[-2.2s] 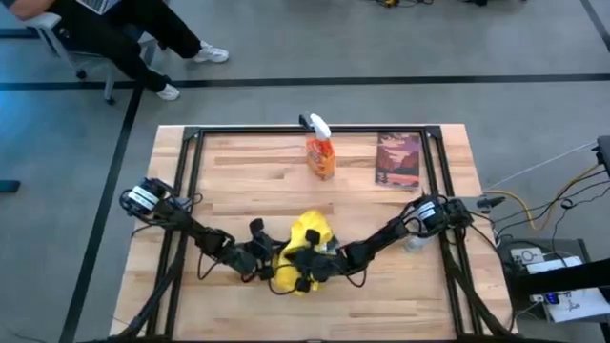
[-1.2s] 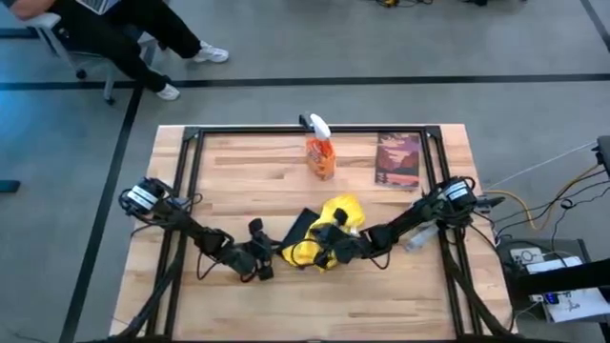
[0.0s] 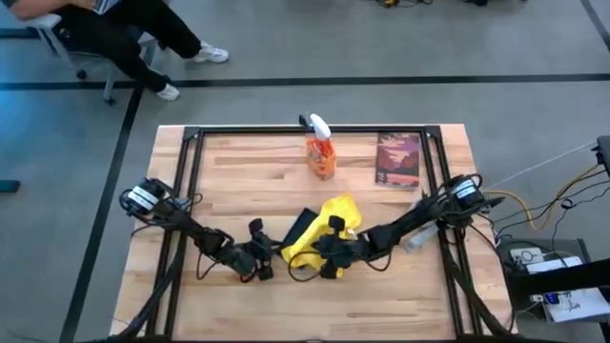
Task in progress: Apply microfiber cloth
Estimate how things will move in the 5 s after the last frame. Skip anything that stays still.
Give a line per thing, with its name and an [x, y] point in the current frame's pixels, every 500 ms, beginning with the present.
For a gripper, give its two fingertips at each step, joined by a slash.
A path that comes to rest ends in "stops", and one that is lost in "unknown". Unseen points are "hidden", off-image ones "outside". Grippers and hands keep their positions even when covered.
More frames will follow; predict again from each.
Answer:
yellow microfiber cloth: [326, 233] [314, 224] [299, 220] [298, 219] [300, 216] [301, 214] [301, 213] [301, 211] [298, 205] stops
black tablet: [305, 237] [299, 232] [296, 231] [296, 228] [297, 222] stops
left gripper: [286, 243]/[288, 248] [286, 243]/[288, 248] [280, 246]/[284, 254] [283, 261]/[283, 265] [282, 250]/[283, 254] [278, 245]/[279, 248] [287, 246]/[288, 250] [291, 234]/[294, 239] stops
right gripper: [312, 242]/[312, 247] [294, 233]/[294, 238] [281, 234]/[281, 239] [279, 232]/[279, 236] [280, 223]/[280, 227] [281, 213]/[281, 218] [288, 222]/[288, 226] [292, 229]/[292, 234] [291, 221]/[292, 225] [288, 211]/[288, 216] [284, 206]/[284, 211]

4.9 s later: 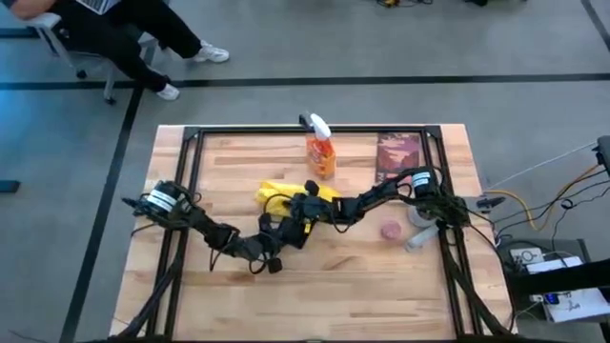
yellow microfiber cloth: [295, 201] [300, 214] [297, 205] [292, 203] [317, 190] [304, 200] [297, 195] [306, 190] [306, 199] [306, 217] [318, 205]
right gripper: [283, 202]/[283, 207] [288, 223]/[288, 228] [287, 212]/[287, 217] [284, 208]/[284, 212] [311, 194]/[310, 199] [294, 208]/[294, 213] [288, 198]/[288, 203] [296, 188]/[295, 193] [295, 204]/[295, 209] [295, 226]/[295, 231] [312, 209]/[311, 214]

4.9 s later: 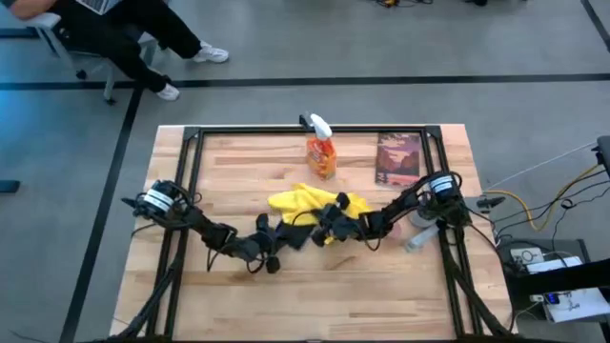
yellow microfiber cloth: [317, 205] [321, 204] [314, 212] [308, 220] [305, 223] [298, 223] [292, 220] [286, 216] stops
left gripper: [285, 232]/[289, 238] [285, 232]/[289, 238] [284, 234]/[288, 240] [278, 233]/[283, 240] [267, 227]/[274, 237] [261, 223]/[269, 232] [259, 223]/[268, 232] [261, 225]/[270, 235] [269, 223]/[275, 231] [278, 220]/[280, 225] [282, 222]/[283, 226]
right gripper: [311, 210]/[311, 214] [315, 207]/[314, 212] [307, 220]/[306, 225] [300, 231]/[300, 236] [297, 233]/[297, 238] [290, 233]/[290, 238] [285, 229]/[285, 234] [281, 222]/[281, 226] [282, 221]/[282, 226] [285, 221]/[285, 227] [297, 210]/[296, 219]

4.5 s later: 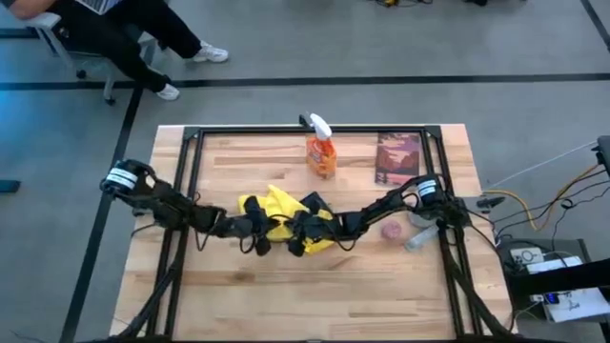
yellow microfiber cloth: [283, 218] [284, 219] [285, 219] [280, 220] [275, 220] [271, 220] [267, 219] [263, 219] [261, 219] stops
black tablet: [304, 219] [304, 219] [303, 219] [298, 222] [293, 224] [289, 225] stops
left gripper: [278, 220]/[280, 225] [282, 222]/[283, 226] [285, 224]/[286, 228] [281, 222]/[282, 226] [277, 220]/[278, 224] [276, 220]/[277, 224] [271, 219]/[272, 223] [261, 219]/[262, 222] [259, 217]/[260, 220] stops
right gripper: [285, 221]/[285, 227] [297, 210]/[296, 219] [309, 198]/[307, 211] [303, 205]/[303, 217] [298, 212]/[298, 223] [292, 219]/[292, 225] stops

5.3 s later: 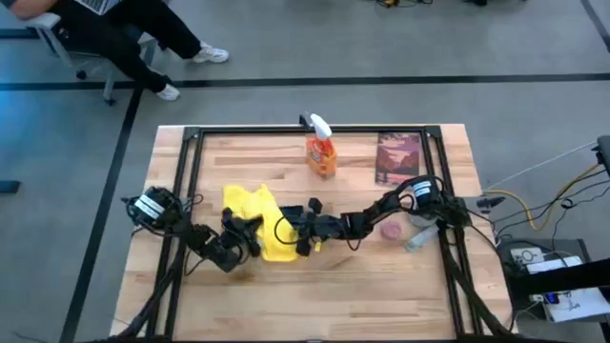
yellow microfiber cloth: [261, 219] [246, 206] [259, 214] [272, 196] [274, 192] [276, 187] [279, 183] [282, 180] [285, 177] [264, 166] [258, 169]
left gripper: [262, 216]/[263, 220] [244, 201]/[246, 205] [263, 216]/[264, 220] [274, 195]/[275, 199] [276, 191]/[277, 194] [278, 186]/[279, 190] [281, 182]/[282, 186] [285, 179]/[286, 183] [288, 176]/[289, 180] [266, 168]/[267, 171] [255, 176]/[255, 181]

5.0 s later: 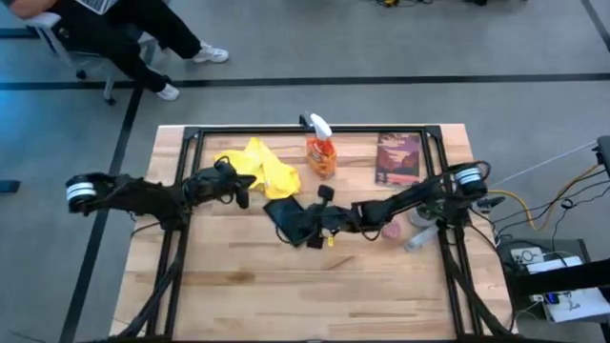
yellow microfiber cloth: [258, 169] [258, 169] [258, 169] [258, 169] [258, 169] [258, 170] [251, 183] [236, 232] [220, 281] [219, 292] [219, 293]
black tablet: [291, 221] [291, 221] [293, 223] [299, 225] [311, 231] stops
left gripper: [255, 176]/[255, 181] [263, 197]/[262, 201] [262, 203]/[261, 207] [272, 207]/[271, 212] [279, 207]/[278, 213] [260, 171]/[259, 180] [242, 178]/[242, 183] [228, 213]/[230, 218] [214, 248]/[217, 252] [214, 261]/[218, 269] [230, 271]/[235, 288]
right gripper: [298, 216]/[298, 225] [303, 220]/[303, 231] [312, 232]/[312, 241] [323, 243]/[323, 251] [328, 244]/[328, 253] [329, 247]/[329, 254] [329, 247]/[329, 254] [328, 246]/[328, 254] stops

